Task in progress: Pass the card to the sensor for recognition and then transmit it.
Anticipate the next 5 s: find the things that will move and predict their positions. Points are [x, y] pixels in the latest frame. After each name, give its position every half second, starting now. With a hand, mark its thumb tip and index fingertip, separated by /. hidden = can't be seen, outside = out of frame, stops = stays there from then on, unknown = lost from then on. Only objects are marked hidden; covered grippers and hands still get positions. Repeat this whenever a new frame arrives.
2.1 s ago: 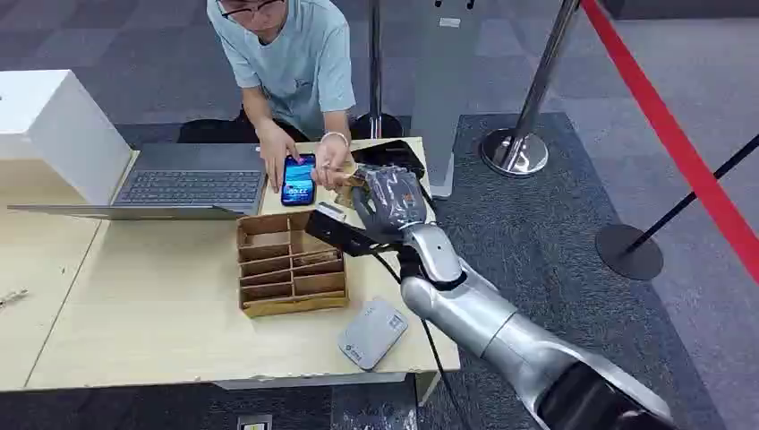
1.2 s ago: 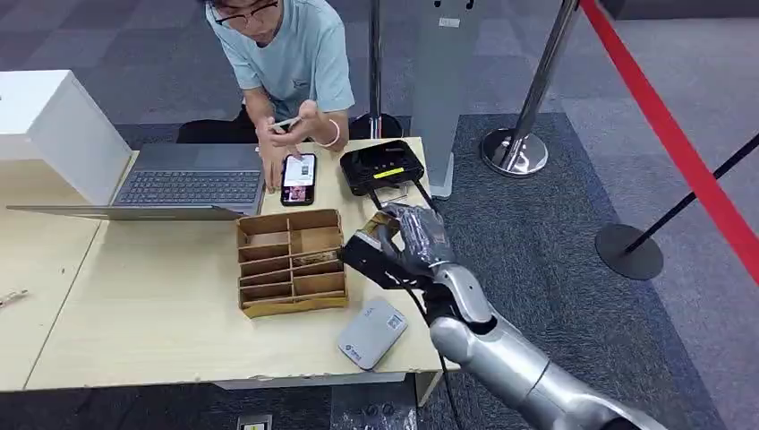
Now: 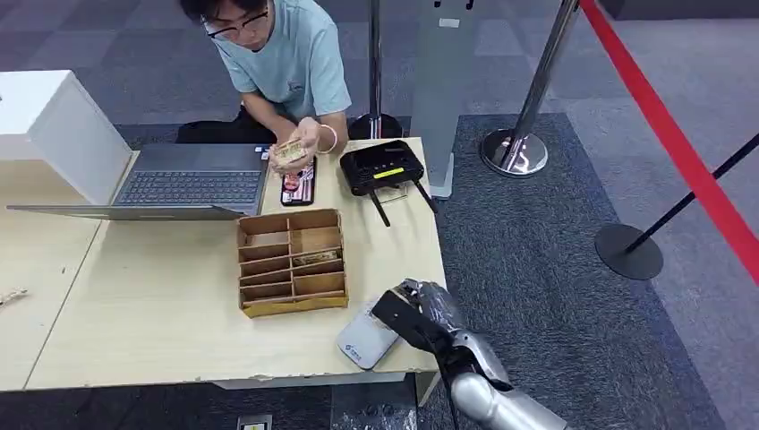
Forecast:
gold card: [388, 310] [387, 318] [396, 295] [418, 233] [418, 167] [384, 155] [372, 207] [379, 280] [397, 283] [397, 283] hidden
gold card: [292, 152] [319, 159] [347, 157] [352, 166] [366, 181] hidden hidden [357, 186] [316, 176] [321, 244] hidden
stack of gold cards: [292, 153] [319, 160] [347, 158] [352, 167] [366, 182] hidden hidden [358, 187] [332, 167] [359, 158] [366, 156]
robot hand: [396, 308]/[398, 290] [396, 313]/[402, 294] [402, 293]/[408, 274] [420, 238]/[421, 220] [421, 173]/[423, 153] [385, 161]/[388, 138] [368, 170]/[372, 143] [368, 174]/[372, 139] [366, 178]/[371, 141] [358, 191]/[362, 154] [335, 219]/[333, 185]
human hand on the left: [293, 160]/[281, 172] [304, 158]/[287, 171] [314, 149]/[288, 164] [315, 151]/[288, 164] [315, 151]/[288, 163] [303, 128]/[285, 148] [288, 111]/[278, 136] [279, 113]/[272, 141] [312, 162]/[307, 193] [308, 240]/[303, 251] [303, 246]/[295, 263]
human hand on the right: [294, 139]/[277, 160] [319, 144]/[316, 169] [357, 141]/[354, 170] [362, 147]/[361, 179] [373, 164]/[374, 195] [370, 167]/[366, 193] [364, 170]/[361, 193] [356, 175]/[354, 194] [337, 159]/[328, 175] [363, 147]/[363, 172] [363, 150]/[374, 167]

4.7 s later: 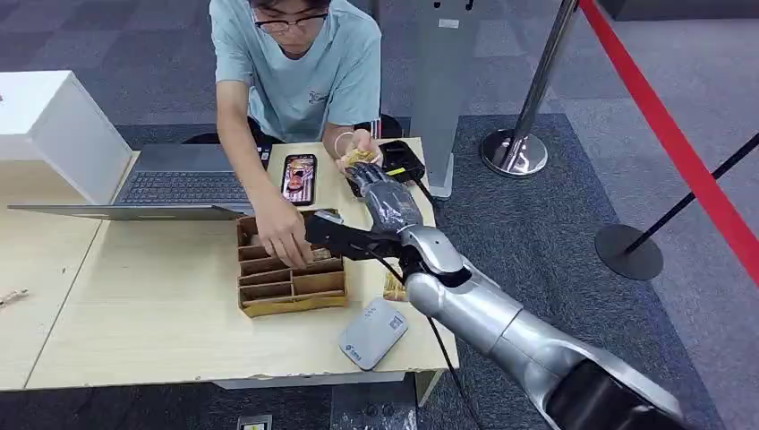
gold card: [397, 283] hidden hidden hidden hidden hidden hidden hidden hidden [215, 71] hidden
stack of gold cards: [358, 157] [372, 154] [401, 112] [406, 104] [402, 105] [397, 102] [389, 94] [379, 82] [307, 76] [218, 72] hidden
robot hand: [351, 204]/[349, 170] [321, 232]/[320, 198] [310, 244]/[309, 208] [312, 252]/[310, 215] [323, 255]/[320, 220] [331, 254]/[328, 221] [325, 249]/[322, 216] [312, 243]/[309, 208] [311, 251]/[305, 225] [312, 261]/[305, 247] [315, 262]/[309, 248]
human hand on the left: [308, 252]/[302, 265] [299, 241]/[288, 261] [372, 225]/[370, 245] [376, 224]/[376, 242] [368, 220]/[365, 237] [365, 213]/[360, 230] [360, 206]/[351, 223] [351, 199]/[338, 213] [292, 139]/[280, 150] [222, 67]/[211, 74] [230, 92]/[220, 102]
human hand on the right: [365, 145]/[365, 166] [362, 154]/[382, 167] [401, 98]/[419, 110] [409, 89]/[428, 102] [407, 90]/[425, 103] [402, 87]/[419, 101] [391, 79]/[408, 93] [375, 69]/[395, 82] [304, 64]/[309, 81] [218, 62]/[205, 83] [232, 87]/[221, 105]

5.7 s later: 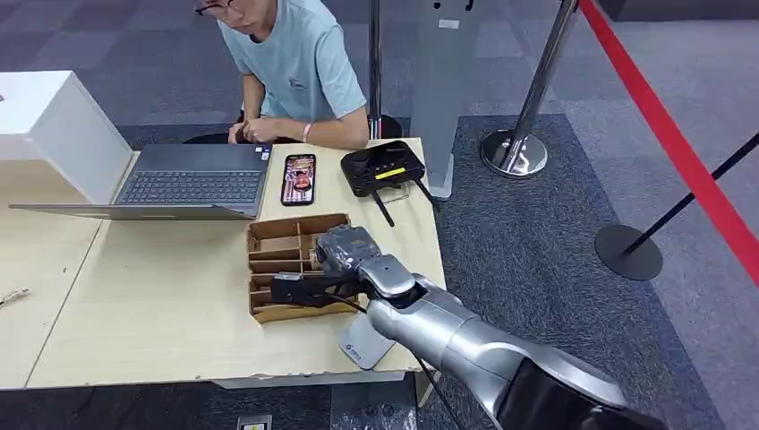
wooden compartment organizer: [302, 267] [302, 266] [301, 266] [301, 266] [301, 266] [301, 267] [300, 268] [299, 275] [296, 285] stops
gold card: [323, 255] [329, 241] [336, 246] [335, 248] [330, 239] [328, 240] [327, 243] [336, 271] [378, 356] [417, 424] hidden
robot hand: [319, 263]/[315, 249] [327, 237]/[322, 220] [335, 219]/[329, 196] [335, 217]/[328, 189] [330, 222]/[323, 189] [328, 231]/[322, 199] [328, 240]/[322, 212] [329, 246]/[323, 221] [330, 245]/[323, 222] [327, 241]/[319, 216] [313, 238]/[302, 207]
human hand on the left: [242, 128]/[234, 141] [242, 128]/[234, 141] [242, 128]/[234, 141] [242, 128]/[234, 141] [242, 128]/[234, 140] [243, 126]/[231, 138] [245, 123]/[227, 136] [262, 131]/[244, 144] [287, 149]/[275, 161] [295, 148]/[287, 166] [284, 133]/[281, 163]

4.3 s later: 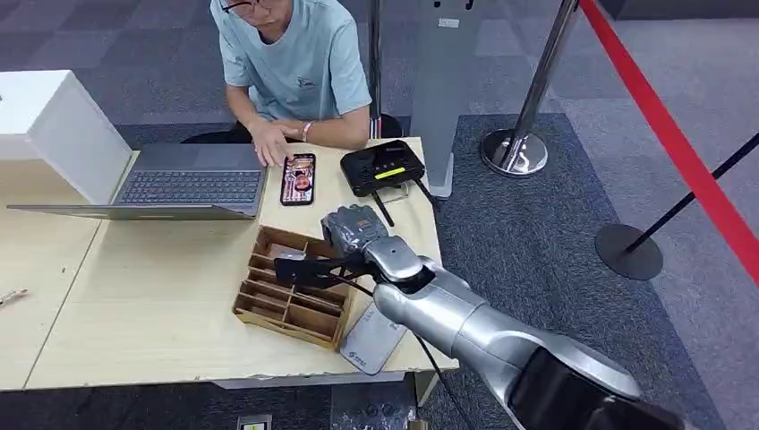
gold card: hidden hidden hidden hidden [237, 200] [276, 279] hidden hidden hidden [310, 277] [307, 286]
gold card: [417, 424] hidden [400, 406] stops
stack of gold cards: hidden hidden [245, 103] [257, 118] [267, 129] [262, 121] [264, 117] stops
robot hand: [330, 244]/[323, 221] [324, 238]/[313, 209] [298, 238]/[286, 204] [286, 249]/[272, 217] [280, 261]/[265, 231] [287, 256]/[273, 227] [294, 252]/[281, 219] [305, 258]/[295, 228] [312, 262]/[303, 235] [310, 270]/[300, 244] [310, 281]/[302, 257]
human hand on the left: [292, 154]/[281, 165] [299, 139]/[295, 167] [262, 123]/[259, 156] [240, 144]/[232, 163] [237, 194]/[225, 200] [281, 272]/[267, 279] [291, 269]/[278, 280] [305, 248]/[291, 271] [310, 232]/[298, 260] [293, 243]/[287, 258] [281, 216]/[275, 228]
human hand on the right: [263, 121]/[259, 134] [266, 122]/[260, 135] [249, 106]/[240, 117] [251, 113]/[245, 126] [255, 122]/[252, 136] [251, 113]/[247, 127] [256, 109]/[249, 123] stops

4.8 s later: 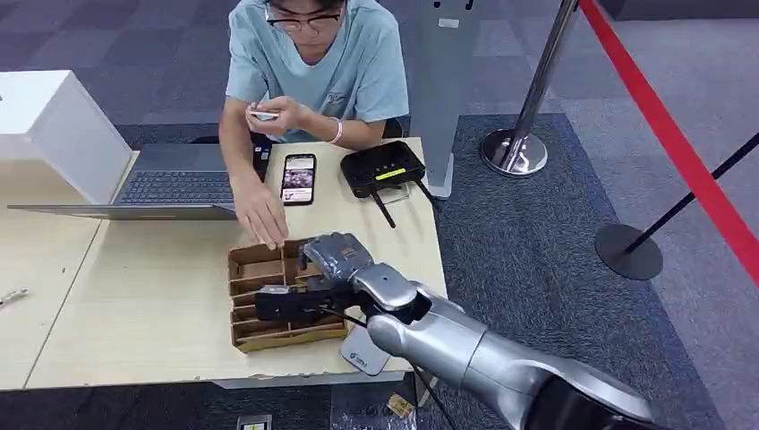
gold card: [308, 285] [305, 288] [302, 292] hidden hidden [305, 287] [306, 289] [305, 288] [308, 271] [314, 231] hidden
stack of gold cards: [264, 114] hidden hidden hidden hidden hidden hidden hidden hidden [247, 118] hidden
robot hand: [310, 279]/[301, 254] [310, 284]/[302, 261] [310, 289]/[303, 267] [307, 282]/[300, 259] [305, 273]/[296, 247] [305, 283]/[294, 253] [307, 287]/[295, 259] [308, 288]/[299, 265] [306, 272]/[298, 248] [312, 229]/[303, 206] [337, 192]/[334, 167]
human hand on the left: [286, 234]/[281, 246] [274, 189]/[267, 201] [262, 143]/[253, 156] [263, 133]/[254, 145] [268, 132]/[259, 141] [270, 139]/[263, 146] [272, 139]/[263, 146] [272, 139]/[263, 146] [272, 139]/[263, 146] [247, 115]/[242, 128] [261, 130]/[255, 139]
human hand on the right: [255, 107]/[248, 120] [253, 103]/[247, 115] [252, 99]/[246, 110] [261, 106]/[257, 118] [274, 115]/[272, 128] [279, 121]/[275, 133] [280, 120]/[277, 133] [280, 120]/[277, 133] [278, 120]/[275, 132] [250, 110]/[242, 124] [282, 174]/[287, 194]

